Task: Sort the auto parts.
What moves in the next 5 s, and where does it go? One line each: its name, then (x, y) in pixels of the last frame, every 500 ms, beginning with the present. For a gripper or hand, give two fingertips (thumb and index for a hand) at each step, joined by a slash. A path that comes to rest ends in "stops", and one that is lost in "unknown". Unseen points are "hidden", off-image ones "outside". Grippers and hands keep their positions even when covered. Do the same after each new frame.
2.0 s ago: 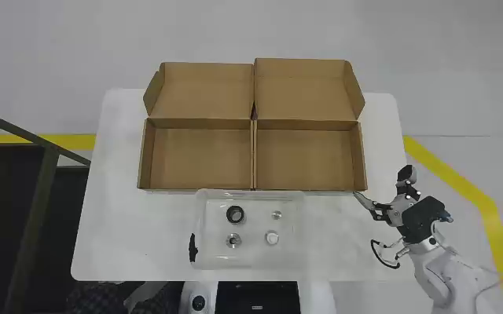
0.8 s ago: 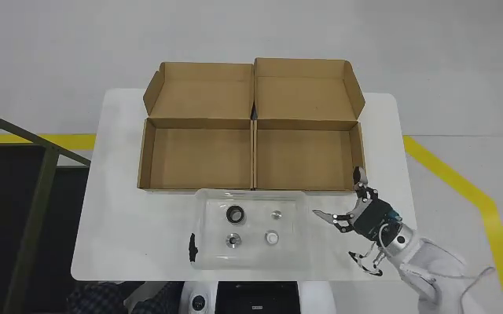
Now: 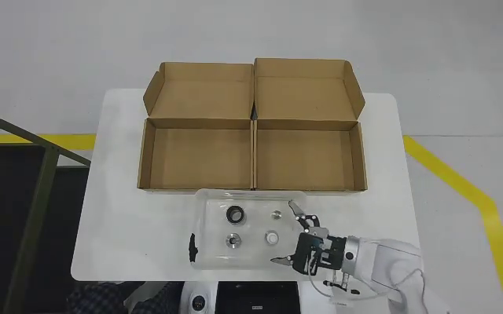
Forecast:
white plastic bottle: (272, 238) (272, 238) (272, 238) (271, 239) (271, 236) (272, 217) (279, 200) (289, 183) (299, 167) (296, 162) (286, 161)
robot's right gripper: (271, 261)/(287, 203) (267, 260)/(280, 205) (265, 255)/(274, 213) (264, 247)/(267, 227) (264, 243)/(267, 225) (264, 226)/(269, 207) (282, 196)/(289, 178) (303, 171)/(311, 154) (304, 165)/(312, 147) (287, 167)/(297, 150) (280, 164)/(291, 150)

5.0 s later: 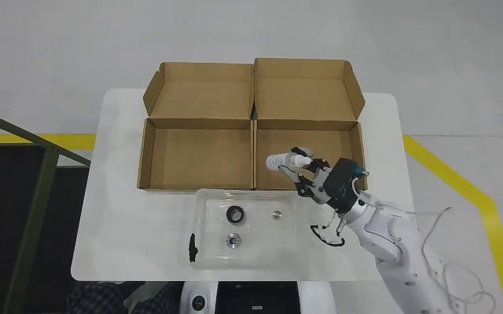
white plastic bottle: (287, 162) (280, 157) (276, 155) stops
robot's right gripper: (280, 164)/(291, 150) (274, 158)/(285, 145) (265, 156)/(275, 144) (265, 157)/(276, 144) (262, 169)/(294, 128) (257, 221)/(280, 166) (263, 249)/(276, 195) (266, 251)/(276, 200) (269, 238)/(277, 201) (270, 223)/(274, 208) (261, 220)/(263, 213)

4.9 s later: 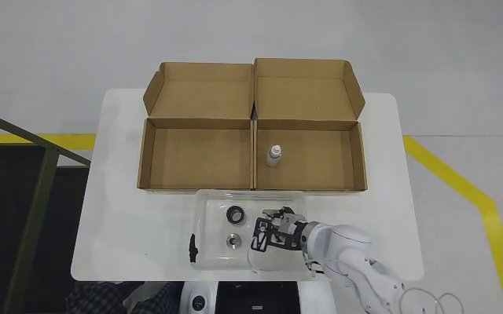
small yellowish part with silver top: (269, 218) (260, 214) (272, 202) (279, 192) (286, 182) (293, 169) (300, 156) (299, 153) hidden (296, 153) (296, 153)
robot's right gripper: (265, 219)/(266, 213) (254, 215)/(256, 208) (268, 205)/(271, 198) (281, 191)/(285, 183) (282, 187)/(285, 180) (293, 168)/(297, 162) (296, 155)/(299, 150) (293, 152)/(296, 148) (287, 158)/(297, 144) (284, 162)/(317, 123) (262, 202)/(292, 148)

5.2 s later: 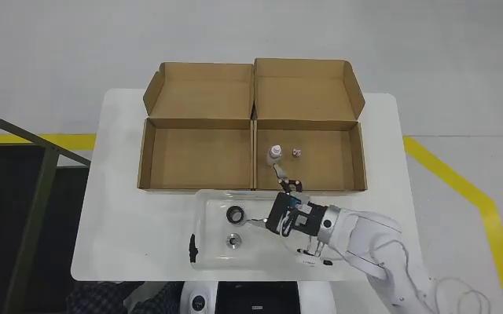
dark hollow metal cylinder: (235, 214) (235, 214) (235, 214) (237, 212) (238, 211) (235, 212) (231, 214) (228, 213) (237, 203) (252, 187) (264, 177)
robot's right gripper: (248, 223)/(272, 166) (232, 239)/(249, 184) (228, 240)/(239, 197) (230, 234)/(241, 196) (227, 231)/(236, 197) (229, 226)/(238, 194) (227, 222)/(232, 202) (221, 225)/(226, 202) (225, 213)/(233, 189) (242, 197)/(252, 172) (257, 185)/(268, 161)

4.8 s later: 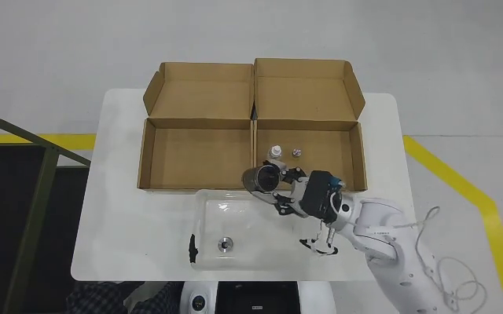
dark hollow metal cylinder: (262, 179) (268, 173) (266, 169) (252, 166) (237, 155) (229, 148) hidden hidden hidden hidden (231, 144)
white handheld controller: hidden hidden hidden hidden hidden (44, 309) (52, 304) (53, 302) (47, 306) hidden hidden
human hand: outside outside outside outside outside outside (75, 296)/(35, 306) (73, 297)/(33, 308) (68, 301)/(26, 312) outside outside
robot's right gripper: (252, 188)/(263, 164) (262, 181)/(273, 157) (258, 177)/(270, 156) (242, 175)/(253, 155) (227, 164)/(238, 144) (219, 152)/(230, 135) (222, 146)/(233, 131) (222, 147)/(233, 132) (216, 149)/(231, 128) (201, 170)/(219, 136) (203, 215)/(221, 168)

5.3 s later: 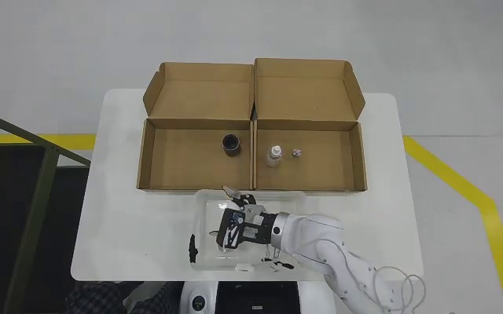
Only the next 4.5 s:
silver metal bushing: (226, 244) (226, 244) (226, 244) hidden hidden hidden (219, 224) (232, 197) (253, 176) (265, 167)
robot's right gripper: (211, 235)/(226, 186) (216, 263)/(222, 210) (222, 259)/(226, 212) (222, 257)/(224, 219) (220, 251)/(221, 232) (213, 248)/(214, 232) (210, 231)/(214, 215) (221, 202)/(227, 185) (247, 178)/(255, 162) (259, 171)/(266, 155)

